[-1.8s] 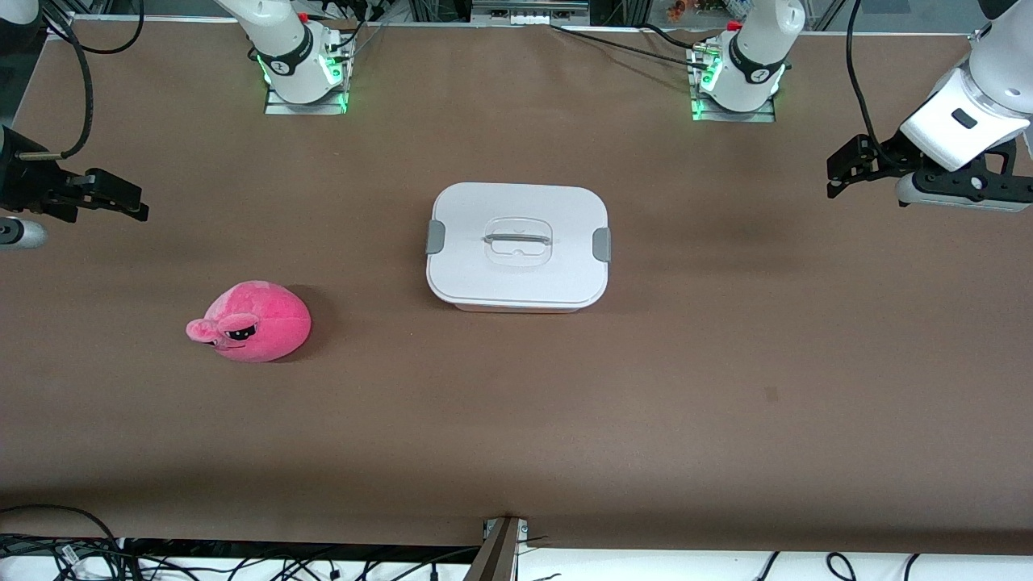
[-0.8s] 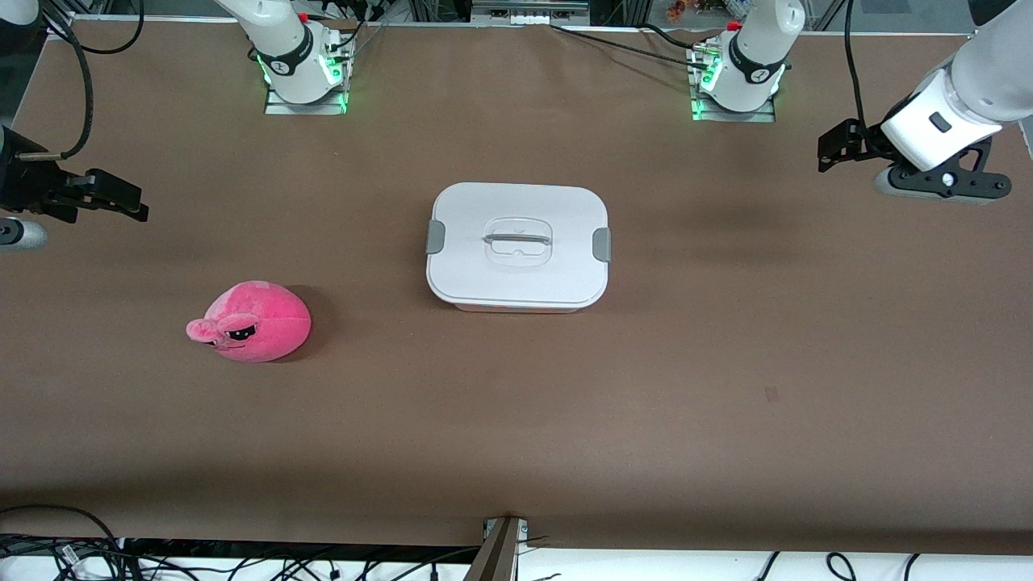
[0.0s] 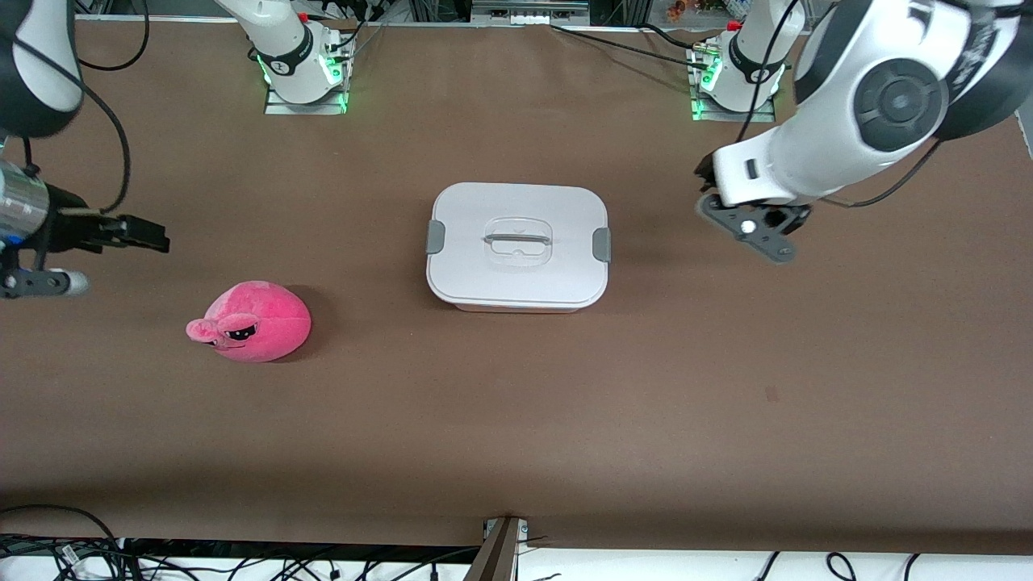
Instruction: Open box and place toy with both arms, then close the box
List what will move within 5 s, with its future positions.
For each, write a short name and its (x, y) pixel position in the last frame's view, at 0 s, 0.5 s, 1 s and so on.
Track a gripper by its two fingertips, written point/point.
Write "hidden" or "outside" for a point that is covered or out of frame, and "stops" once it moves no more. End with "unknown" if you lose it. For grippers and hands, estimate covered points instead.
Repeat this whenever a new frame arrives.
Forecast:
pink plush toy: (253, 321) (253, 321) (253, 321) (256, 323) (250, 327) (242, 332) (257, 313) (312, 284) (386, 253) (422, 240) (443, 238)
white box lid with grey handle: (518, 244) (518, 244) (518, 244) (518, 244) (518, 244) (518, 244) (553, 229) (658, 244) (783, 275) (829, 286) (831, 287)
robot's left gripper: (709, 189)/(757, 222) (608, 208)/(643, 251) (547, 215)/(566, 262) (530, 225)/(535, 272) (511, 220)/(513, 259) (508, 239)/(509, 243) (514, 219)/(514, 223) (641, 229)/(642, 234) (790, 277)/(791, 281) (827, 285)/(828, 289) (823, 286)/(824, 290)
robot's right gripper: (102, 246)/(164, 246) (160, 297)/(213, 297) (196, 309)/(243, 308) (205, 318)/(249, 313) (225, 320)/(239, 318) (216, 329)/(220, 328) (210, 309)/(214, 307) (277, 279)/(281, 276) (385, 234)/(387, 230) (418, 223)/(420, 219) (452, 229)/(458, 216)

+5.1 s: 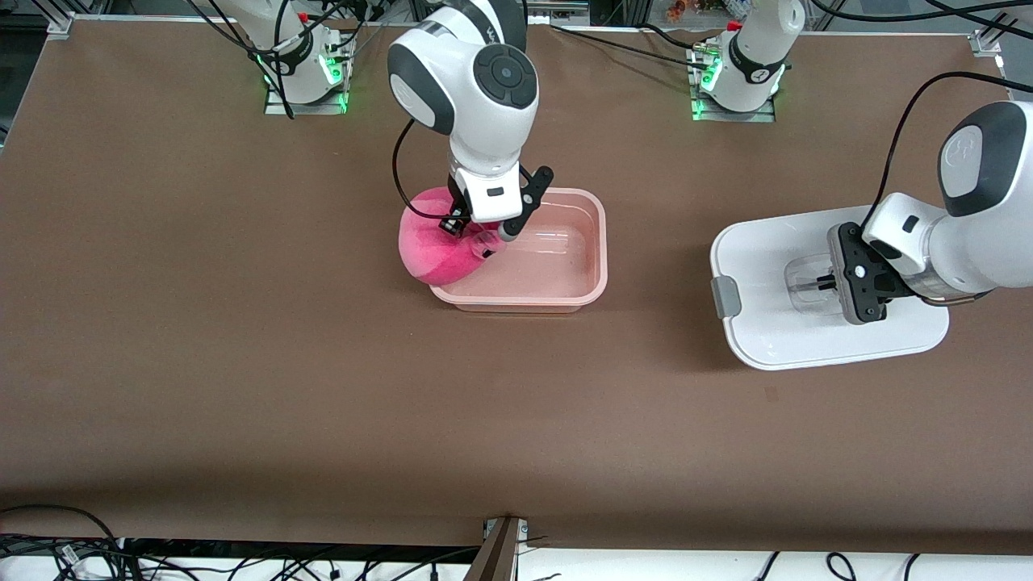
pink plush toy: (449, 237) (510, 257) (510, 257) (510, 257) hidden hidden hidden hidden hidden hidden hidden
white box lid with grey handle: (830, 287) (803, 280) (705, 252) (577, 222) (526, 240) (518, 239) stops
robot's left gripper: (823, 286)/(824, 290) (817, 284)/(817, 288) (698, 242)/(698, 247) (559, 214)/(559, 218) (518, 237)/(518, 240) (509, 232)/(509, 235) (514, 239)/(514, 242) (508, 239)/(508, 243) (507, 236)/(508, 247) (535, 199)/(548, 244) (684, 208)/(724, 257)
robot's right gripper: (454, 233)/(467, 213) (358, 255)/(409, 221) (205, 276)/(268, 257) (101, 269)/(168, 261) (73, 232)/(139, 226) (66, 198)/(131, 194) stops

